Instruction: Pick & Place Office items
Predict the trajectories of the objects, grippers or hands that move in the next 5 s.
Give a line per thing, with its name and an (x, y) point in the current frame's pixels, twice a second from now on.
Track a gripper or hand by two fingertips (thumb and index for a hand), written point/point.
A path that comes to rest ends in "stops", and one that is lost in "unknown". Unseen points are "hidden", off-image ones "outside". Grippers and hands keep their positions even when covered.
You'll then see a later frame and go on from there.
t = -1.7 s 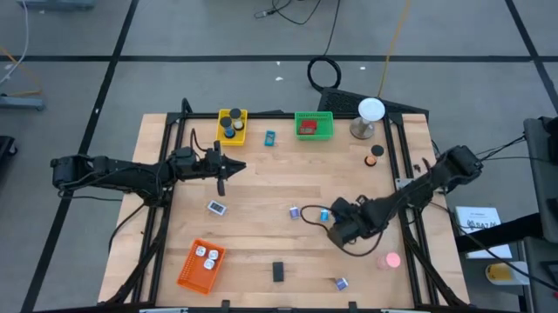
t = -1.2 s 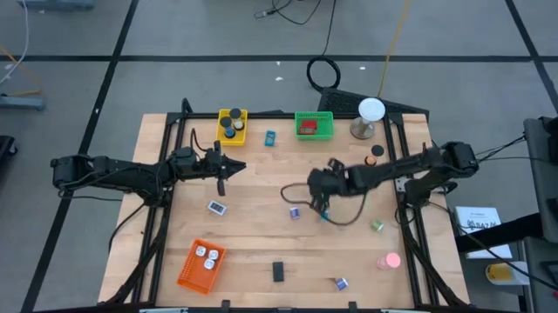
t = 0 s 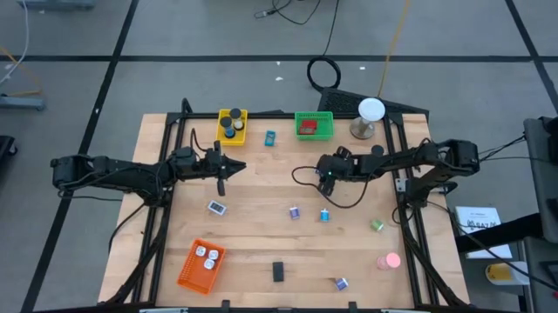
dark blue box: hidden (322, 170) (316, 175) (309, 180) (309, 182) (308, 184) (307, 185) (307, 185) (306, 185) hidden hidden
robot's right gripper: (319, 176)/(325, 165) (325, 179)/(331, 170) (320, 177)/(324, 171) (307, 186)/(311, 183) (306, 191)/(309, 188) (308, 191)/(312, 187) (308, 191)/(313, 186) (308, 190)/(313, 185) (307, 193)/(314, 183) (310, 183)/(314, 177) (310, 137)/(314, 130)

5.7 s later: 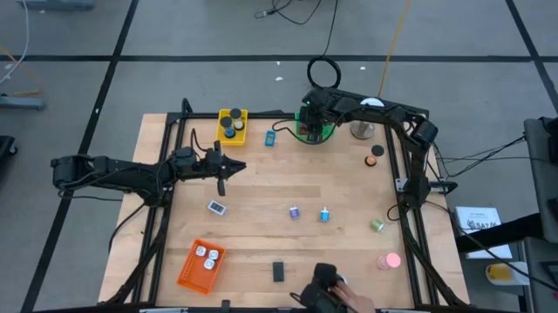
black handheld device: (323, 290) (323, 292) (323, 294) (322, 303) hidden hidden hidden hidden hidden hidden hidden
human hand: (331, 290)/(338, 281) (330, 293)/(338, 285) (329, 297)/(338, 289) (333, 310)/(337, 303) outside outside outside outside outside outside outside
robot's right gripper: (309, 126)/(310, 118) (308, 125)/(310, 117) (306, 125)/(308, 116) (302, 119)/(304, 115) (286, 154)/(286, 153) (300, 166)/(300, 166) (295, 176)/(295, 176) (295, 176)/(295, 176) (295, 190)/(295, 189) (301, 204)/(301, 203) (312, 220)/(316, 214)

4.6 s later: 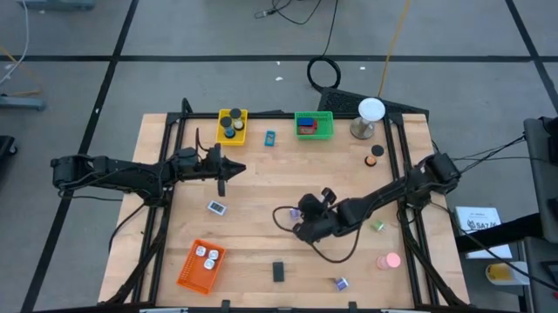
small purple and white box: (295, 212) (295, 212) hidden hidden hidden hidden (290, 188) (290, 190) (288, 190) (285, 193) (284, 195)
robot's left gripper: (246, 166)/(246, 168) (246, 166)/(246, 168) (241, 167)/(241, 169) (240, 169)/(240, 171) (240, 167)/(240, 169) (240, 168)/(240, 170) (240, 168)/(240, 170) (240, 175)/(240, 177) (242, 177)/(242, 179) (237, 177)/(237, 179) (235, 179)/(235, 181)
robot's right gripper: (301, 208)/(301, 207) (312, 222)/(317, 215) (303, 219)/(307, 213) (299, 214)/(304, 209) (291, 217)/(301, 208) (294, 211)/(298, 207) (296, 200)/(305, 190) (297, 197)/(301, 185) (292, 197)/(294, 191) (293, 195)/(294, 193) (286, 197)/(287, 186)

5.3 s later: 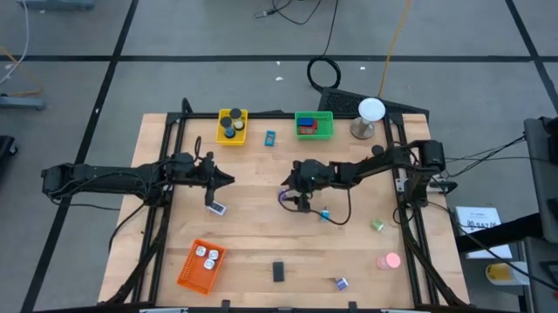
small purple and white box: (283, 196) (283, 197) (288, 189) hidden hidden hidden hidden (296, 185) (294, 184) (285, 181) (271, 179)
robot's left gripper: (235, 179)/(235, 181) (235, 179)/(235, 181) (235, 179)/(235, 181) (236, 177)/(236, 179) (236, 177)/(236, 179) (236, 177)/(236, 179) (236, 177)/(236, 179) (244, 179)/(244, 181) (248, 182)/(248, 184) stops
robot's right gripper: (282, 200)/(281, 186) (281, 204)/(279, 193) (283, 200)/(282, 193) (299, 188)/(300, 182) (301, 191)/(303, 184) (298, 191)/(300, 182) (295, 187)/(297, 176) (301, 187)/(302, 182) (298, 186)/(298, 186) (289, 182)/(289, 182) (272, 179)/(272, 179)

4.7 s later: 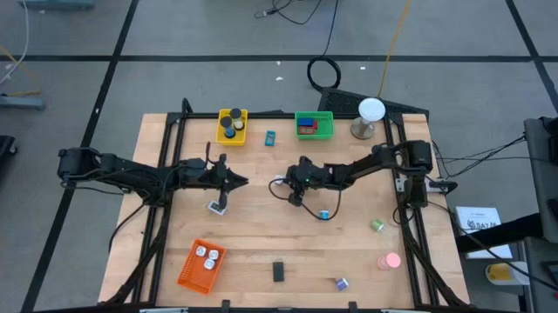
small purple and white box: (279, 180) (266, 178) (258, 177) (258, 177) (258, 177) hidden hidden hidden hidden hidden hidden
robot's left gripper: (249, 180)/(249, 183) (249, 180)/(249, 182) (246, 177)/(247, 180) (253, 172)/(256, 185) (260, 167)/(262, 182) (260, 170)/(261, 182) (259, 176)/(260, 182) (237, 198)/(236, 206) (200, 244)/(198, 252) (200, 261)/(198, 270) (197, 264)/(195, 272)
robot's right gripper: (283, 182)/(283, 182) (264, 177)/(264, 177) (270, 185)/(270, 185) (293, 179)/(293, 179) (299, 178)/(299, 178) stops

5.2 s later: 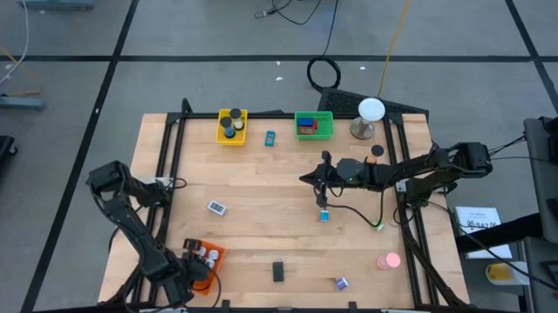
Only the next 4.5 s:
robot's left gripper: (198, 266)/(196, 274) (198, 264)/(195, 275) (197, 260)/(193, 274) (197, 258)/(194, 272) (195, 260)/(191, 274) (199, 258)/(195, 272) (198, 260)/(193, 274) (195, 274)/(194, 280) (192, 280)/(192, 280) (194, 271)/(194, 271)

